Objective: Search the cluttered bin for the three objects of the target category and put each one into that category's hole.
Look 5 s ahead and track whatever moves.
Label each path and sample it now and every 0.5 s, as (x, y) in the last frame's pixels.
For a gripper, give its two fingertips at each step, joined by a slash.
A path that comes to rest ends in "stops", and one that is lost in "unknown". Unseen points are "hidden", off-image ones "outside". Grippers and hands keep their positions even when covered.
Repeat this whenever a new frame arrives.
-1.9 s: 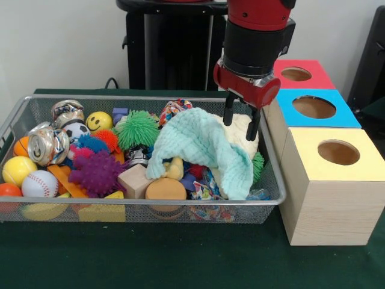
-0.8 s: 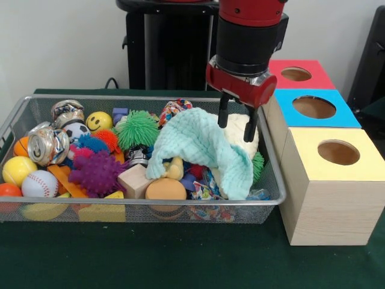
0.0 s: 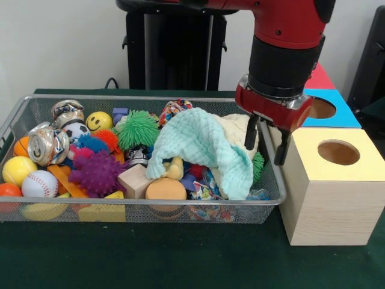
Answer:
gripper: (263, 154)/(242, 143) (271, 170)/(249, 159) (271, 173)/(248, 161) (269, 172)/(247, 160) (257, 169)/(236, 156) (251, 167)/(231, 153) (254, 172)/(236, 158) (258, 180)/(242, 166) (251, 186)/(236, 171) (243, 196)/(228, 180) (243, 196)/(229, 180)

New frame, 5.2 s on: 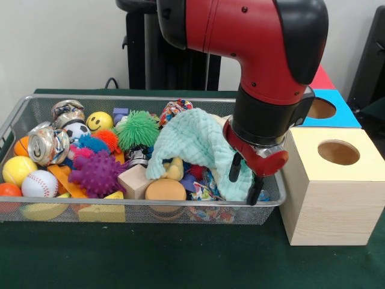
gripper: (243, 196)/(229, 180) (243, 196)/(229, 180) (243, 197)/(229, 180) (243, 197)/(229, 181) (243, 198)/(229, 181) (244, 201)/(229, 184) (240, 201)/(238, 199) (239, 201)/(239, 201) (236, 198)/(236, 198) (201, 171)/(201, 171) (170, 152)/(170, 152)

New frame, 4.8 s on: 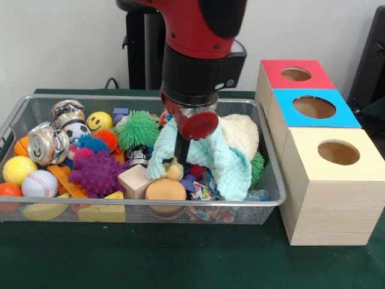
gripper: (178, 157)/(178, 157) (171, 151)/(171, 151) (184, 154)/(184, 154) (195, 156)/(195, 156) (205, 158)/(205, 158) (207, 159)/(207, 159) (207, 162)/(207, 162) (207, 165)/(207, 165) (215, 173)/(200, 161) (215, 172)/(199, 160) (223, 174)/(206, 162)

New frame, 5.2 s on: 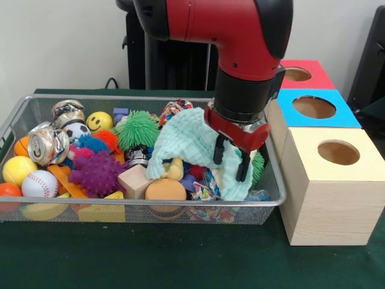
gripper: (229, 175)/(212, 163) (243, 174)/(226, 162) (245, 174)/(227, 162) (245, 175)/(228, 163) (245, 176)/(227, 164) (244, 177)/(227, 165) (244, 177)/(227, 165) (244, 177)/(227, 165) (236, 171)/(236, 171) (237, 171)/(237, 171) (228, 166)/(228, 166)

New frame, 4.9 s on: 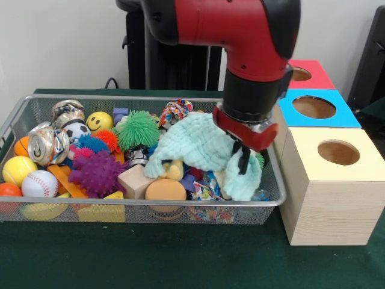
mint green cloth: (208, 152) (178, 156) (148, 149) (146, 148) (153, 149) (161, 149) (164, 153) (172, 166) (172, 166) (175, 164) (183, 159)
gripper: (234, 169)/(234, 169) (176, 155)/(176, 155) (120, 148)/(120, 148) (119, 148)/(119, 148) (130, 149)/(130, 149) (142, 148)/(142, 148) (143, 148)/(143, 148) (152, 153)/(135, 143) (154, 153)/(137, 143) (183, 154)/(164, 145) (223, 154)/(202, 146)

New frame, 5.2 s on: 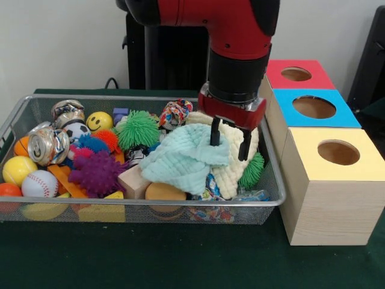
gripper: (231, 155)/(211, 148) (238, 158)/(217, 150) (235, 156)/(215, 148) (217, 139)/(197, 130) (216, 132)/(195, 123) (244, 135)/(222, 127) (257, 140)/(235, 131) (249, 143)/(228, 133) (235, 156)/(215, 146) (247, 164)/(227, 153) (262, 164)/(241, 153)

